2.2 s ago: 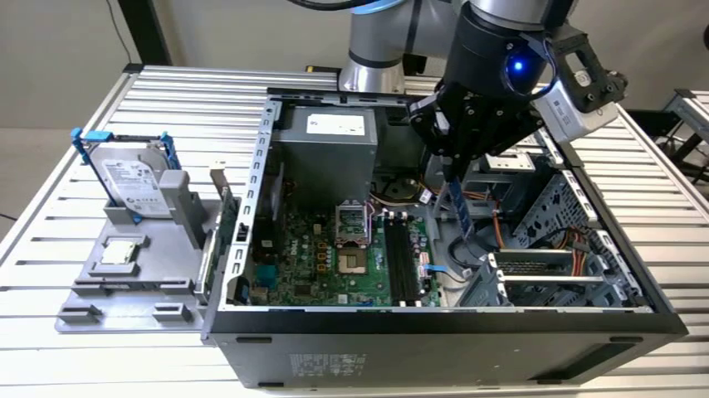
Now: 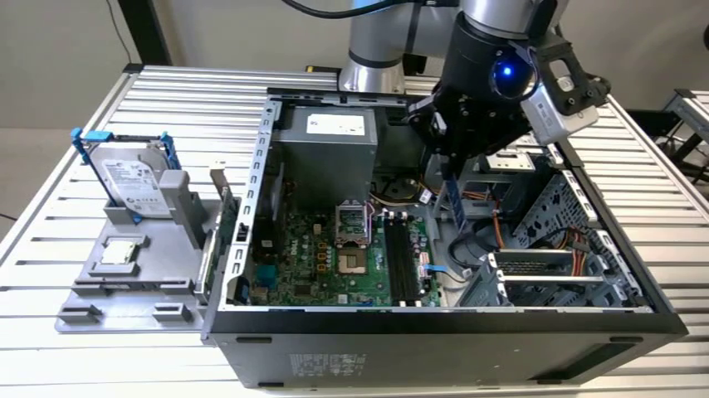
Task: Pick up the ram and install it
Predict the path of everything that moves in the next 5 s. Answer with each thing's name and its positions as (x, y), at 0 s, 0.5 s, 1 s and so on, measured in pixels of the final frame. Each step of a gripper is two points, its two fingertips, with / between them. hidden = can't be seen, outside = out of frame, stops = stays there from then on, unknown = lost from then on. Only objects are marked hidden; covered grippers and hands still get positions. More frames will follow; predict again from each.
blue RAM stick: (452, 192) (452, 192) (451, 192) (451, 193) (450, 194) (448, 199) (446, 205) (444, 210) (441, 215) (439, 219) (435, 223)
gripper: (449, 174)/(449, 174) (448, 176)/(448, 176) (448, 177)/(448, 177) (448, 177)/(448, 177) (447, 178)/(447, 178) (445, 183)/(445, 183) (444, 188)/(444, 188) (442, 193)/(442, 193) (441, 198)/(441, 198) (437, 203)/(437, 203) (433, 206)/(433, 206)

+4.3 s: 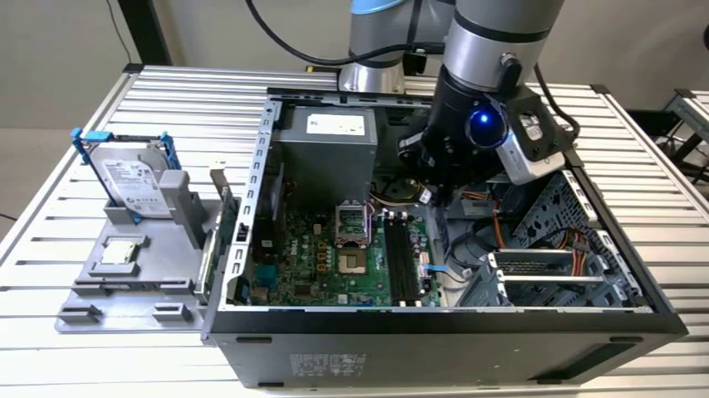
blue RAM stick: (440, 218) (437, 222) (433, 226) (430, 229) (428, 233) (426, 236) (424, 239) (422, 242) (420, 245) stops
gripper: (439, 201)/(439, 201) (435, 205)/(435, 205) (431, 209)/(431, 209) (429, 212)/(429, 212) (427, 216)/(427, 216) (424, 220)/(424, 220) (423, 224)/(423, 224) (421, 229)/(421, 229) (417, 232)/(417, 232) (415, 235)/(415, 235) (414, 237)/(414, 237)

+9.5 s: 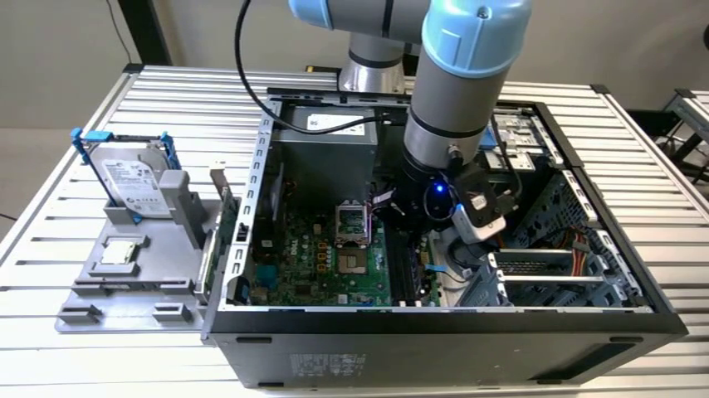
gripper: (411, 242)/(411, 242) (411, 242)/(411, 242) (411, 241)/(411, 241) (410, 243)/(410, 243) (410, 243)/(410, 243) (410, 243)/(410, 243) (440, 238)/(382, 238) (443, 233)/(383, 233) (446, 224)/(385, 224) (414, 230)/(414, 230) (414, 230)/(414, 230)

